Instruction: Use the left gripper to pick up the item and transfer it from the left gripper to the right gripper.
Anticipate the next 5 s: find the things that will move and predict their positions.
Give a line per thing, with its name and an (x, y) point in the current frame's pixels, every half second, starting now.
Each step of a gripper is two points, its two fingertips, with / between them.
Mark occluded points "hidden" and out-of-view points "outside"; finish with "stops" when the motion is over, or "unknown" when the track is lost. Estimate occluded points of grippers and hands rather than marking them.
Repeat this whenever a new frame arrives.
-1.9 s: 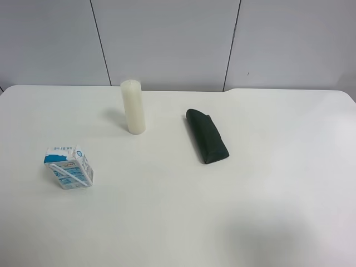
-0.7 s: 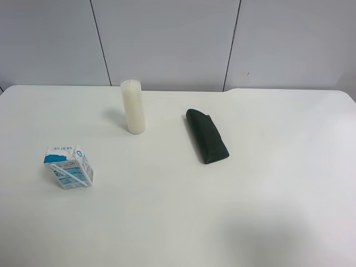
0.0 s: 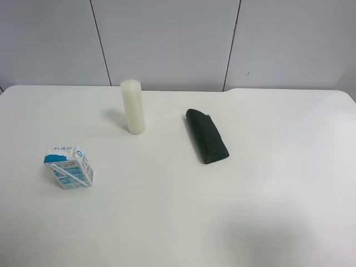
blue and white milk carton: (70, 167) (70, 167) (70, 167) (70, 167) (70, 166) (72, 162) (80, 158) (88, 153) (123, 148) (149, 147) (160, 146)
left gripper: outside (44, 167)/(48, 123) (55, 173)/(59, 133) (67, 178)/(72, 144) (65, 180)/(71, 151) (67, 171)/(70, 156) (71, 168)/(72, 151) (74, 165)/(74, 145) (109, 161)/(104, 139) (137, 160)/(128, 136) (149, 159)/(138, 133)

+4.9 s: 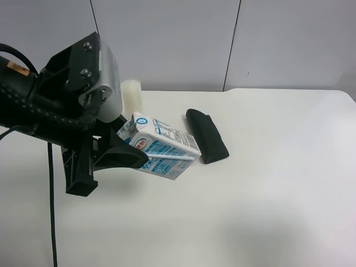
blue and white milk carton: (160, 146) (163, 143) (163, 148) (168, 153) (174, 155) (177, 155) (181, 155) (183, 154) (185, 150) (187, 148) (189, 149)
left gripper: (148, 160)/(137, 133) (151, 157)/(141, 130) (150, 162)/(141, 132) (155, 168)/(145, 134) (159, 170)/(150, 134) (163, 171)/(152, 133) (166, 171)/(155, 133) (168, 170)/(157, 131) (171, 166)/(159, 127) (174, 165)/(164, 110) (175, 166)/(167, 96)
right gripper: outside (315, 128)/(355, 86) (253, 147)/(280, 94) (208, 173)/(221, 108) (202, 183)/(209, 116) (199, 186)/(202, 120) (196, 190)/(196, 124) (191, 186)/(192, 129) (189, 176)/(193, 132) (194, 172)/(199, 133) (197, 171)/(201, 133)

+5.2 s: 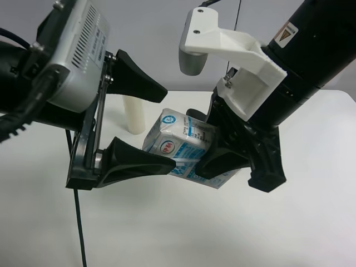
blue and white milk carton: (189, 149) (189, 149) (189, 149) (189, 149) (189, 149) (189, 149) (187, 145) (186, 145) (185, 142) (192, 137) (221, 130)
left gripper: (175, 165)/(166, 93) (146, 141)/(131, 69) (84, 139)/(63, 74) outside outside outside outside outside outside outside outside
right gripper: (197, 171)/(201, 133) (197, 171)/(201, 133) (197, 171)/(201, 133) (197, 171)/(201, 133) (197, 171)/(201, 133) (197, 171)/(201, 133) (195, 168)/(199, 130) (194, 167)/(199, 130) (192, 165)/(197, 127) (197, 159)/(204, 125) (221, 149)/(232, 122)

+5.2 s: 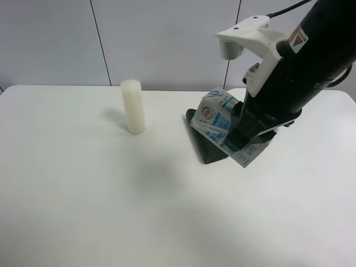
blue and white milk carton: (231, 127) (262, 119) (293, 111) (276, 135) (272, 143) (268, 145) (263, 150) stops
right gripper: (229, 146)/(241, 122) (256, 134)/(271, 116) (284, 122)/(302, 111) (269, 145)/(285, 136) (266, 152)/(281, 144) (259, 152)/(280, 145) (253, 143)/(292, 141) (278, 100)/(318, 98) (324, 67)/(355, 66) outside outside

